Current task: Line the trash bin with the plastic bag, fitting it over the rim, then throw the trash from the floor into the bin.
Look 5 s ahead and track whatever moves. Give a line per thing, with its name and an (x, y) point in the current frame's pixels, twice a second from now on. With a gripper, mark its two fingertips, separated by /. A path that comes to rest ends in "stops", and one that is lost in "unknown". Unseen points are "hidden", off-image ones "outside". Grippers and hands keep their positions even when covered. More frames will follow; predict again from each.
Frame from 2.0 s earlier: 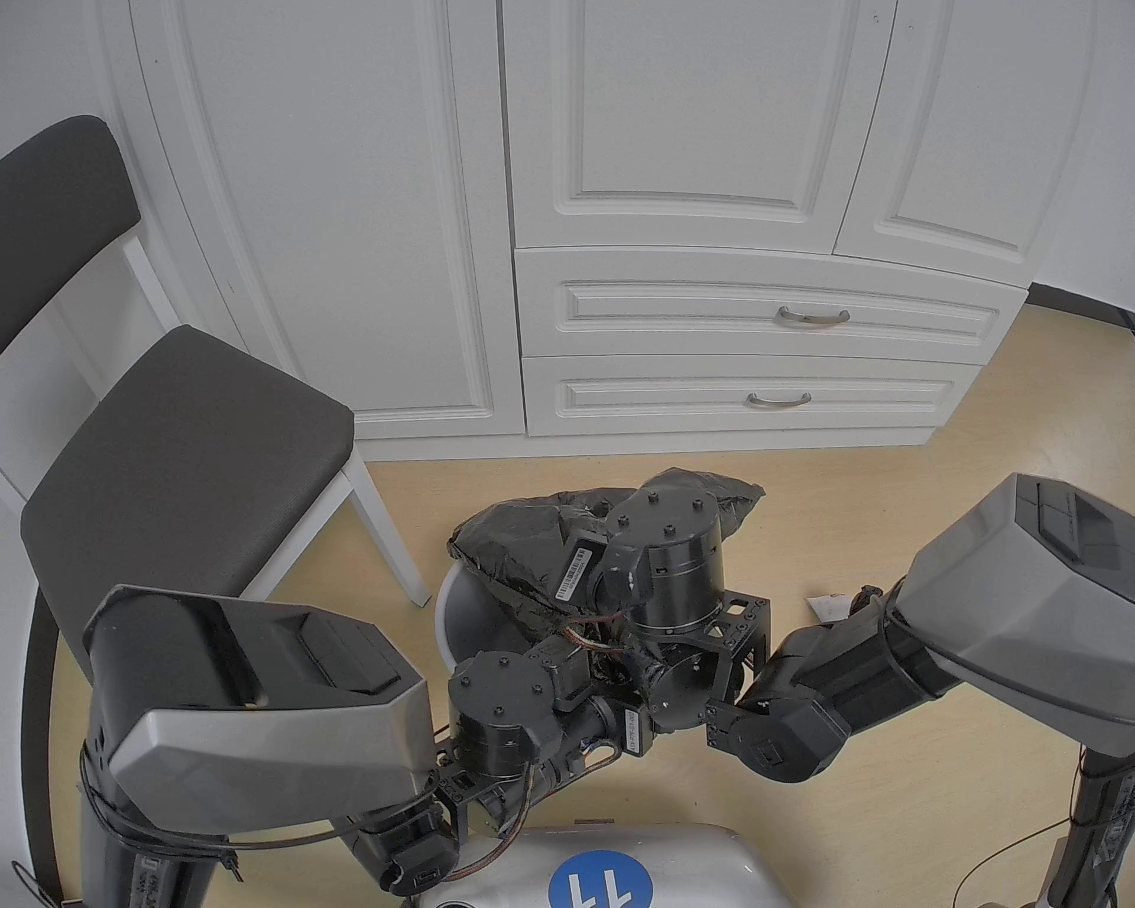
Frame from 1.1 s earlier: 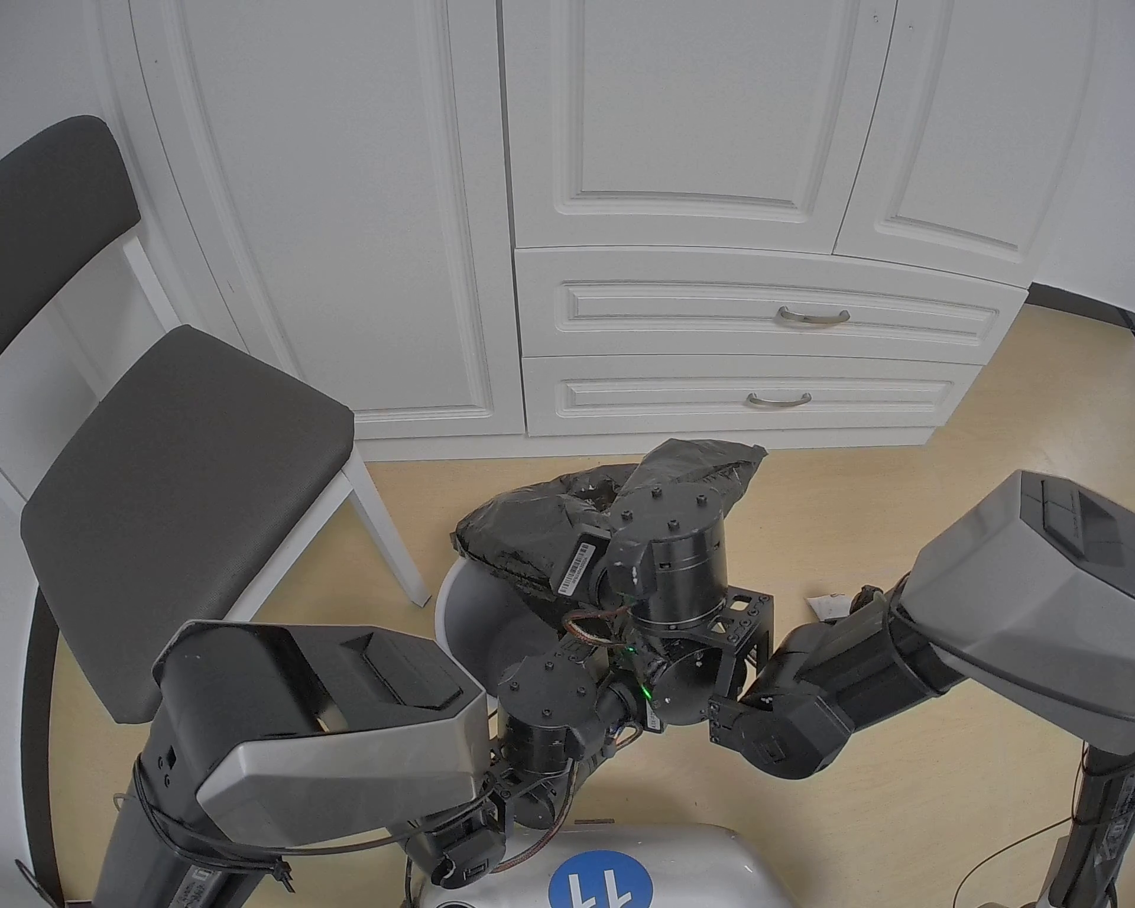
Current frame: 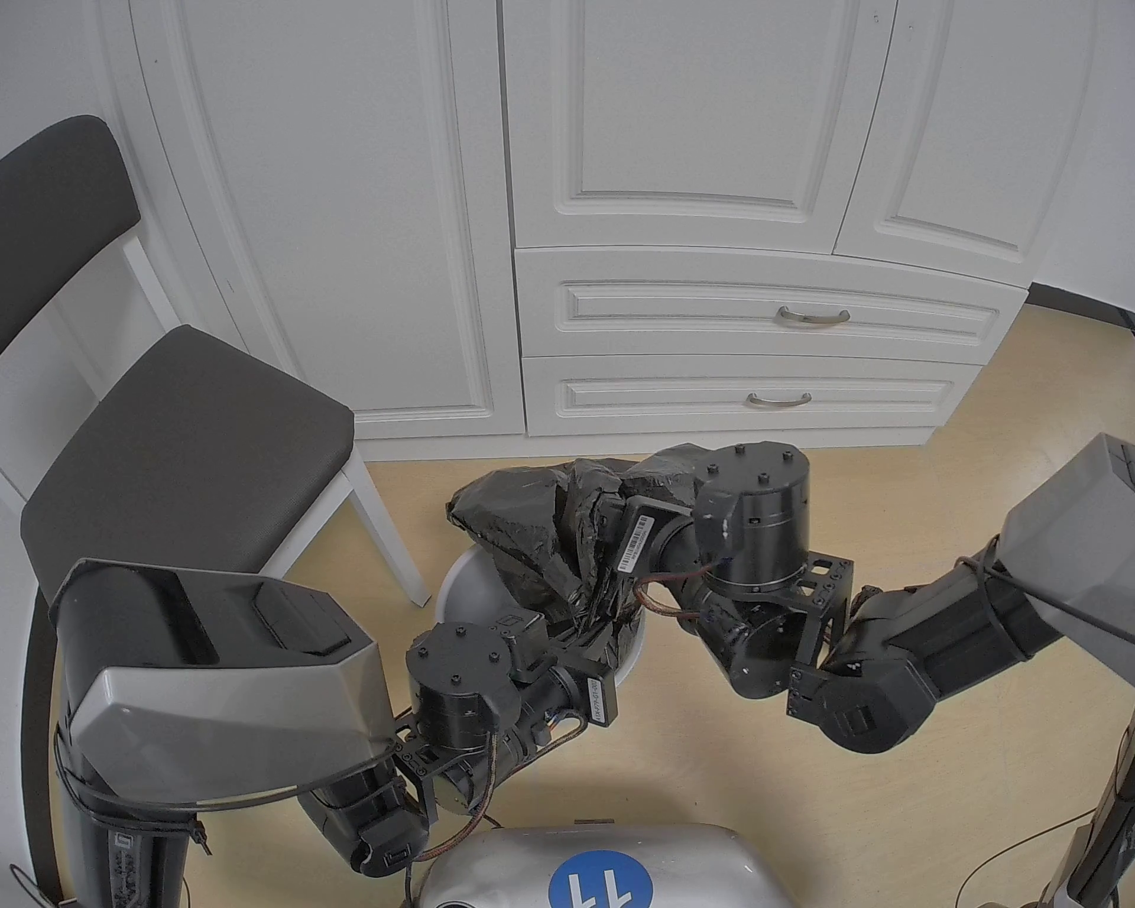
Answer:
black plastic trash bag: (585, 544) (591, 536) (594, 516) (613, 492) (584, 523) (546, 564) (518, 592) (501, 610) (492, 628) (482, 644) (502, 630)
robot's left gripper: (601, 625)/(606, 626) (595, 634)/(600, 635) (605, 595)/(611, 596) (624, 560)/(629, 559) (588, 593)/(592, 593) (524, 603)/(528, 602) (481, 657)/(485, 658) (470, 668)/(474, 669) (469, 678)/(473, 679) (478, 672)/(482, 673) (494, 636)/(498, 637)
robot's right gripper: (601, 486)/(703, 513) (615, 597)/(722, 575) (670, 554)/(778, 533) (775, 473)/(780, 473) (800, 428)/(805, 429) (788, 420)/(793, 420) (738, 426)/(743, 428) (706, 465)/(711, 466) (612, 559)/(617, 560) (575, 628)/(579, 629) (617, 573)/(620, 574)

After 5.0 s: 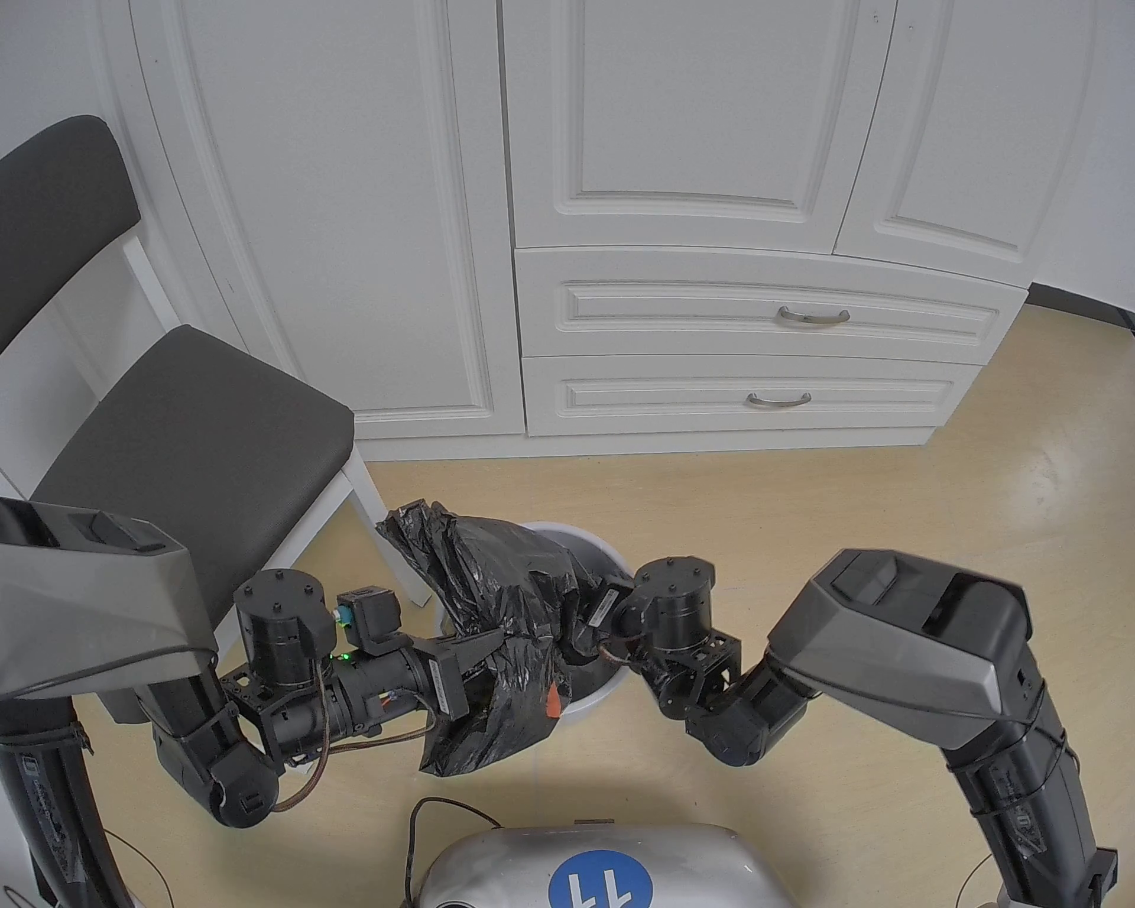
black plastic trash bag: (502, 630) (500, 589) (503, 565) (516, 593) (525, 603) (533, 604) stops
robot's left gripper: (494, 636)/(498, 637) (483, 575)/(487, 575) (480, 541)/(484, 542) (514, 596)/(518, 597) (530, 596)/(535, 598) (552, 608)/(557, 610) (552, 610)/(557, 611) (518, 587)/(609, 623) (474, 586)/(567, 623) (432, 600)/(519, 627) (472, 625)/(557, 644)
robot's right gripper: (617, 573)/(620, 574) (677, 511)/(681, 513) (667, 520)/(671, 522) (653, 547)/(657, 549) (654, 542)/(658, 544) (654, 526)/(658, 528) (651, 526)/(655, 527) (652, 524)/(656, 526) (644, 537)/(648, 538) (648, 557)/(652, 558) (649, 563)/(653, 564)

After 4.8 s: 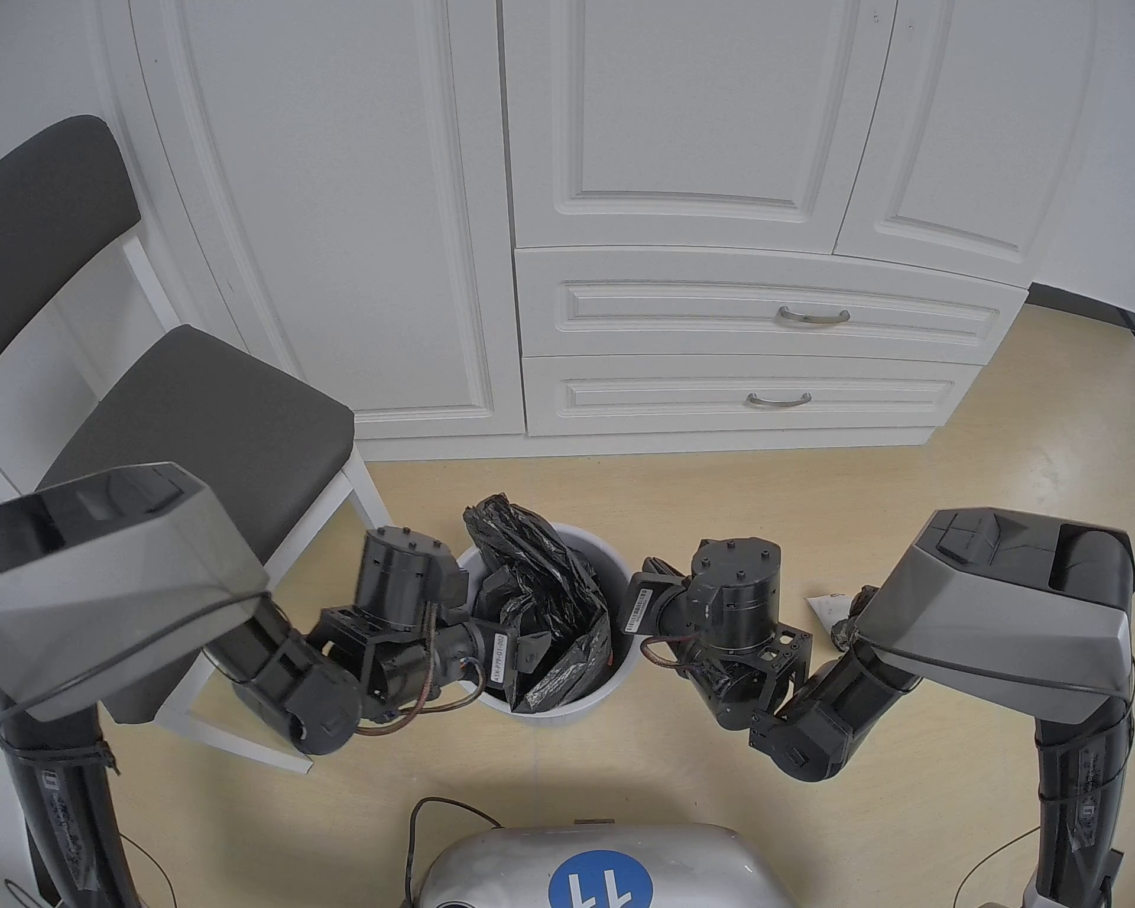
black plastic trash bag: (539, 603) (539, 603) (534, 603) (528, 615) (526, 624) (528, 628) (532, 629) (548, 625) (563, 605) (566, 602) (556, 626)
robot's left gripper: (457, 617)/(544, 638) (509, 639)/(519, 641) (486, 671)/(490, 673) (463, 713)/(467, 716) (470, 723)/(474, 726) (482, 736)/(485, 739) (482, 737)/(486, 740) (483, 733)/(486, 736) (447, 657)/(452, 659) (431, 575)/(436, 575) (419, 619)/(424, 620)
robot's right gripper: (649, 562)/(653, 563) (648, 564)/(653, 565) (655, 571)/(660, 572) (638, 573)/(693, 572) (564, 540)/(662, 521) (506, 555)/(599, 511) (512, 566)/(600, 525) (584, 539)/(589, 537) (680, 580)/(685, 579) (701, 616)/(705, 615) (700, 678)/(704, 677)

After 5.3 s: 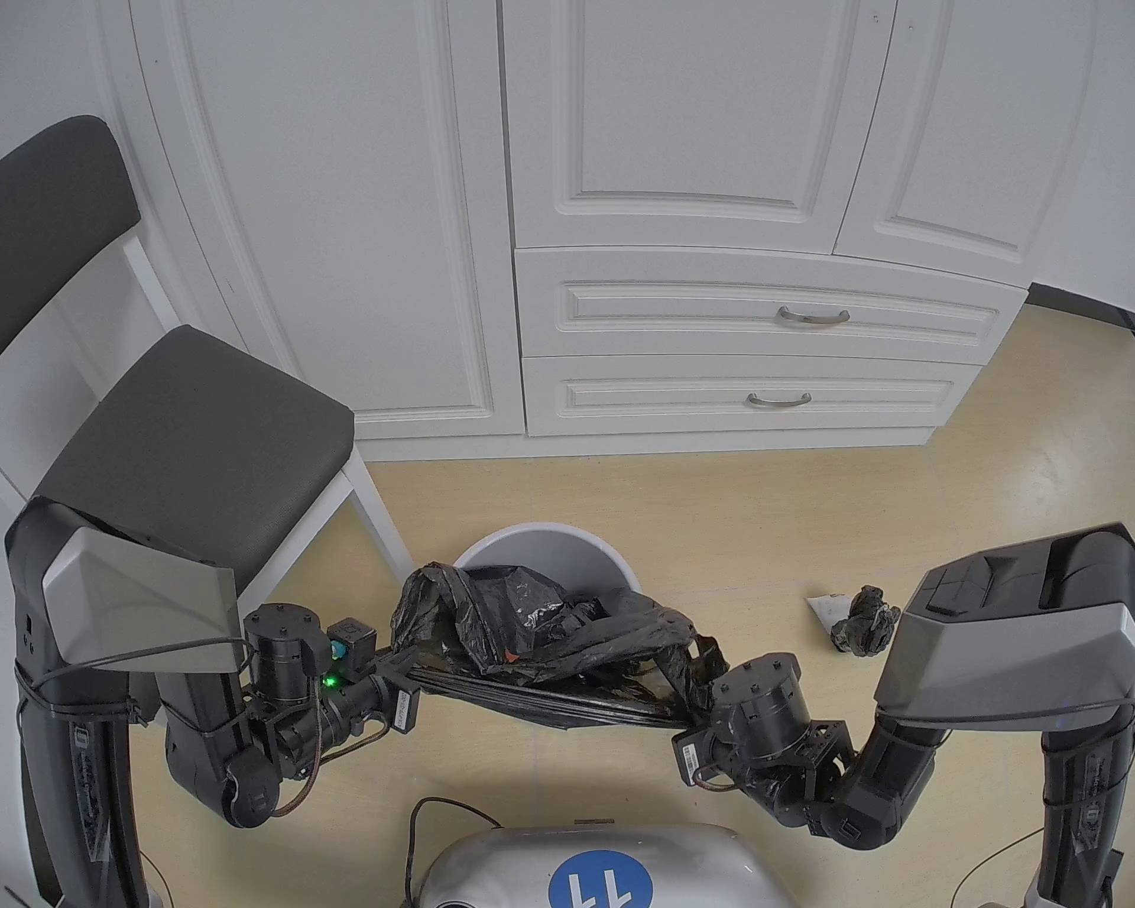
robot's left gripper: (405, 650)/(409, 652) (407, 666)/(411, 668) (401, 659)/(405, 661) (407, 667)/(411, 669) (417, 681)/(421, 683) (417, 672)/(421, 674) (416, 672)/(421, 674) (381, 667)/(457, 712) stops
robot's right gripper: (701, 710)/(705, 708) (699, 731)/(704, 729) (724, 728)/(729, 725) (733, 724)/(737, 722) (704, 756)/(746, 729) (739, 745)/(813, 672) (681, 639)/(766, 555) (584, 684)/(647, 587) (577, 725)/(631, 631) (591, 714)/(635, 642) (615, 570)/(618, 567)

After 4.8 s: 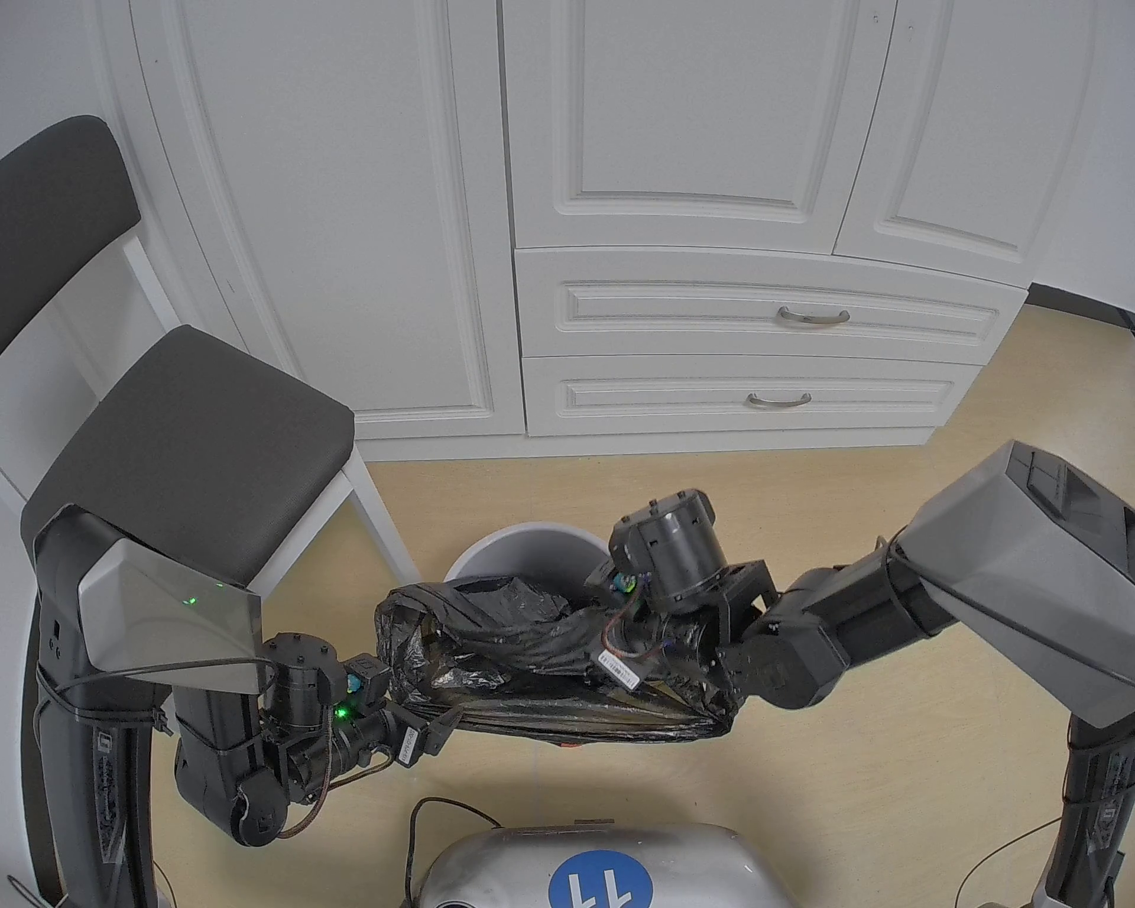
black plastic trash bag: (550, 661) (551, 626) (544, 596) (551, 594) (557, 593) (563, 591) (566, 591) (567, 591) (570, 591) (577, 602) (585, 616)
robot's left gripper: (381, 667)/(456, 713) (380, 655)/(457, 700) (380, 636)/(459, 679) (380, 633)/(459, 676) (382, 629)/(463, 667) (380, 607)/(464, 644) (394, 606)/(481, 647) (491, 593)/(579, 648) (600, 631)/(671, 694) (617, 637)/(641, 656) (672, 689)/(676, 693)
robot's right gripper: (609, 613)/(613, 609) (616, 503)/(620, 501) (609, 459)/(613, 458) (568, 423)/(652, 412) (606, 538)/(694, 499) (654, 566)/(753, 524) (672, 631)/(769, 609) (657, 563)/(755, 582) (780, 503)/(872, 505) (803, 491)/(894, 494) (800, 505)/(891, 505)

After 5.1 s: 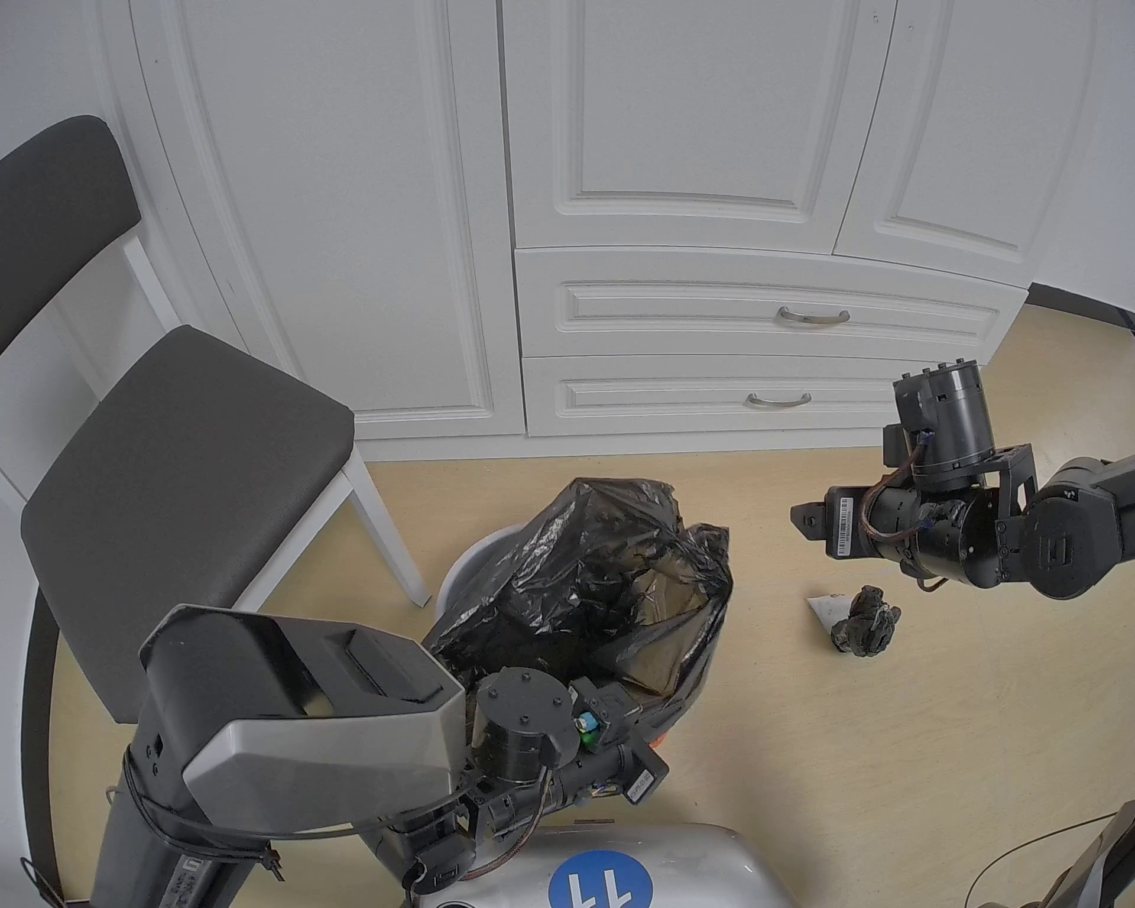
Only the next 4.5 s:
black plastic trash bag: (587, 619) (594, 651) (578, 649) (574, 652) (569, 653) (562, 634) (569, 613) (579, 594) (566, 595) (561, 595)
robot's left gripper: (675, 702)/(679, 706) (676, 724)/(680, 727) (646, 696)/(720, 756) (527, 600)/(622, 656) (420, 612)/(504, 657) (370, 552)/(451, 577) (385, 517)/(468, 528) (412, 477)/(495, 478) (380, 477)/(460, 476) (407, 515)/(491, 520)
robot's right gripper: (799, 513)/(891, 509) (783, 543)/(875, 534) (767, 540)/(860, 529) (709, 545)/(803, 535) (665, 622)/(754, 602) (681, 600)/(765, 586) (691, 603)/(772, 590) (714, 556)/(793, 553) (682, 552)/(762, 550) (692, 557)/(776, 547)

